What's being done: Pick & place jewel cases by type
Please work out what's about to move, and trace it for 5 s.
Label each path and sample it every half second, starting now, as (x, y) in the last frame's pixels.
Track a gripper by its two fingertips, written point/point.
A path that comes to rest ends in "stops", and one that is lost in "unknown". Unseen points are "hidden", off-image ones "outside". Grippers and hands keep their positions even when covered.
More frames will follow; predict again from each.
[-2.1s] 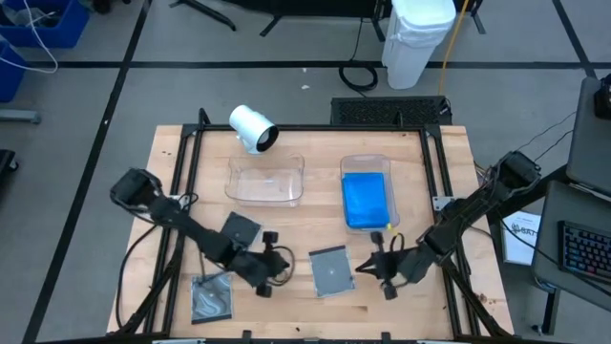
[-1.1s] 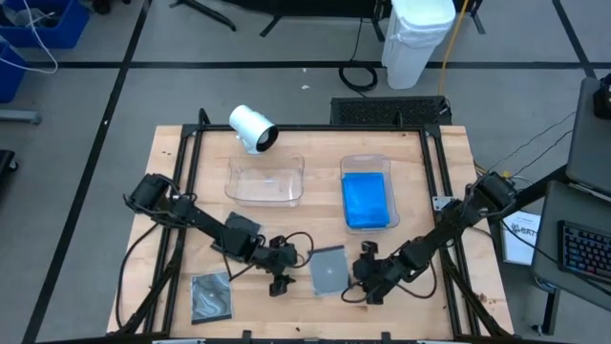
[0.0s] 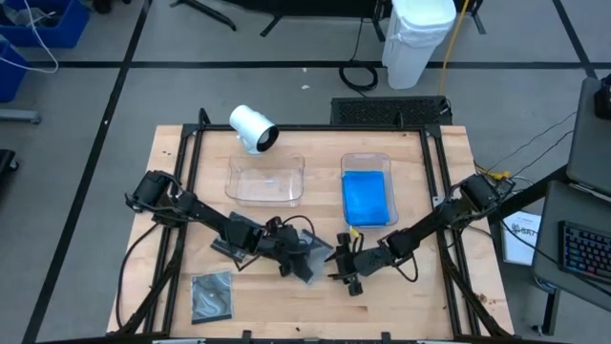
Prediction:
robot's left gripper: (297, 241)/(301, 255) (296, 244)/(300, 258) (295, 242)/(298, 257) (272, 236)/(275, 248) (283, 241)/(286, 252) (285, 243)/(287, 254) (285, 243)/(287, 254) (285, 243)/(287, 254) (286, 243)/(288, 254) stops
robot's right gripper: (324, 270)/(321, 257) (326, 266)/(324, 254) (333, 268)/(331, 257) (331, 263)/(329, 253) (330, 263)/(328, 253) (325, 259)/(323, 249) (323, 257)/(321, 247) (317, 263)/(316, 252) (311, 261)/(310, 250) (304, 245)/(305, 233) (301, 246)/(301, 234)

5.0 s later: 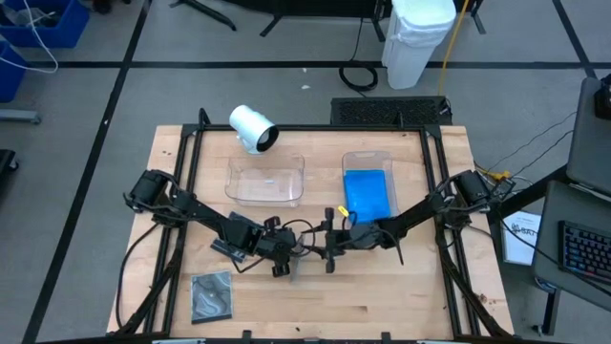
gray jewel case: (297, 258) (296, 259) (295, 259) (293, 258) (301, 267) (317, 272) (321, 273) (316, 272) (309, 271) (301, 270) (276, 270)
robot's left gripper: (290, 243)/(292, 255) (292, 244)/(294, 255) (292, 243)/(294, 255) (292, 243)/(294, 255) (291, 242)/(294, 254) (294, 245)/(296, 257) (293, 267)/(292, 279) (297, 265)/(296, 277) (297, 263)/(296, 275) (277, 263)/(277, 275) (260, 262)/(261, 275)
robot's right gripper: (301, 246)/(301, 234) (300, 256)/(298, 244) (301, 259)/(298, 247) (295, 246)/(294, 234) (292, 249)/(291, 237) (300, 261)/(298, 249) (343, 281)/(340, 270) (338, 277)/(336, 266) (324, 275)/(321, 264) (334, 273)/(332, 262) (329, 269)/(328, 258)

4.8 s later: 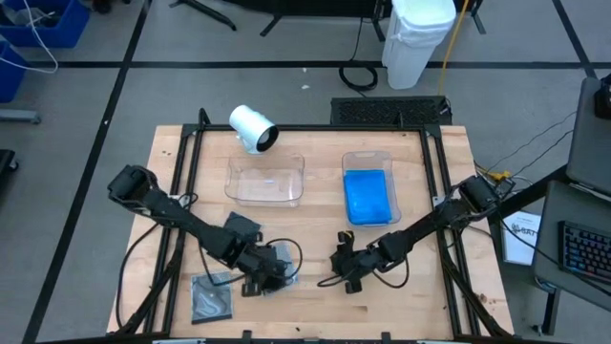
gray jewel case: (276, 269) (275, 270) (285, 266) (292, 264) (297, 262) (292, 263) stops
robot's left gripper: (265, 263)/(265, 276) (248, 268)/(250, 280) (257, 262)/(260, 273) (275, 254)/(277, 266) (278, 254)/(279, 265) stops
robot's right gripper: (331, 270)/(330, 259) (327, 266)/(325, 255) (321, 263)/(320, 251) (318, 264)/(317, 254) (313, 263)/(311, 252) (307, 264)/(306, 252) (305, 265)/(303, 253) (307, 266)/(304, 252) (303, 268)/(300, 252) (299, 270)/(296, 251) (297, 261)/(295, 244)

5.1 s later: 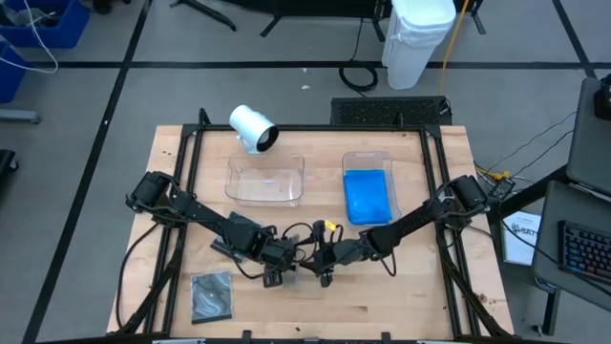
gray jewel case: (287, 262) (286, 262) (286, 262) (287, 263) (289, 263) (291, 263) (290, 260) (286, 261) (278, 210) (267, 175) (263, 177)
robot's left gripper: (281, 254)/(282, 265) (280, 253)/(281, 265) (280, 254)/(281, 265) (280, 253)/(281, 265) (281, 258)/(281, 270) (280, 260)/(279, 273) (278, 259)/(276, 272) (267, 248)/(266, 263) (257, 239)/(258, 253) (245, 220)/(250, 233) (245, 221)/(249, 234)
robot's right gripper: (297, 262)/(295, 244) (298, 264)/(295, 250) (298, 267)/(295, 251) (296, 268)/(293, 251) (302, 266)/(298, 251) (301, 264)/(300, 262) (307, 260)/(307, 260) (307, 252)/(307, 251) (297, 207)/(296, 206) (278, 177)/(279, 176) (278, 172)/(278, 171)

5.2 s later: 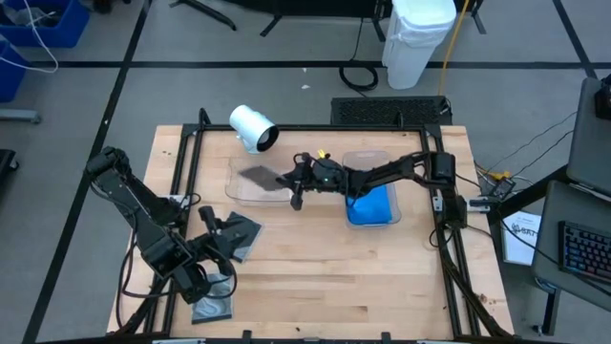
gray jewel case: (264, 178) (267, 186) (270, 194) (270, 196) (270, 197) (270, 196) (272, 187) stops
robot's left gripper: (244, 221)/(248, 234) (243, 221)/(248, 234) (243, 221)/(248, 234) (243, 220)/(247, 234) (244, 219)/(248, 233) (245, 216)/(250, 229) (245, 216)/(250, 229) (242, 217)/(247, 230) (226, 254)/(227, 266) (201, 297)/(206, 306) (203, 313)/(208, 323)
robot's right gripper: (276, 178)/(277, 176) (275, 184)/(275, 181) (273, 191)/(274, 181) (273, 207)/(272, 195) (278, 222)/(278, 222) (276, 208)/(276, 208) (276, 178)/(276, 178) (284, 215)/(284, 215) (332, 215)/(332, 215) (338, 213)/(338, 213) (339, 213)/(339, 213)

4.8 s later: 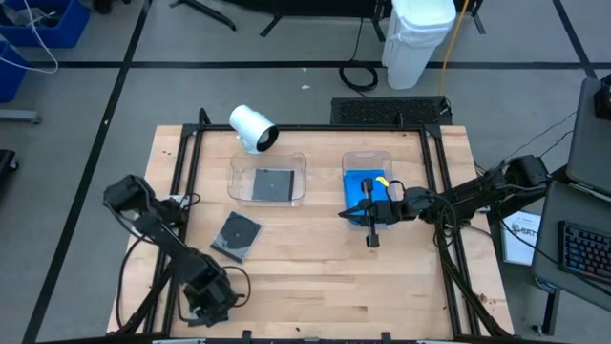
jewel case in shiny wrap: (210, 300) (228, 312) (256, 302) (284, 247) (288, 236) (288, 236) (290, 236) stops
robot's left gripper: (194, 307)/(200, 317) (220, 308)/(223, 317) (248, 284)/(250, 293) (286, 233)/(288, 244) (279, 242)/(281, 255) (267, 235)/(272, 245) (261, 237)/(267, 246) (268, 236)/(274, 245) (273, 241)/(278, 250) (278, 239)/(283, 248) (277, 239)/(282, 249)
robot's right gripper: (339, 213)/(339, 213) (339, 215)/(339, 215) (339, 215)/(339, 215) (339, 215)/(339, 215) (336, 227)/(336, 227) (314, 232)/(314, 232) (310, 228)/(310, 228) (315, 226)/(315, 226) (316, 225)/(316, 224) (316, 231)/(316, 230) (316, 238)/(315, 237)

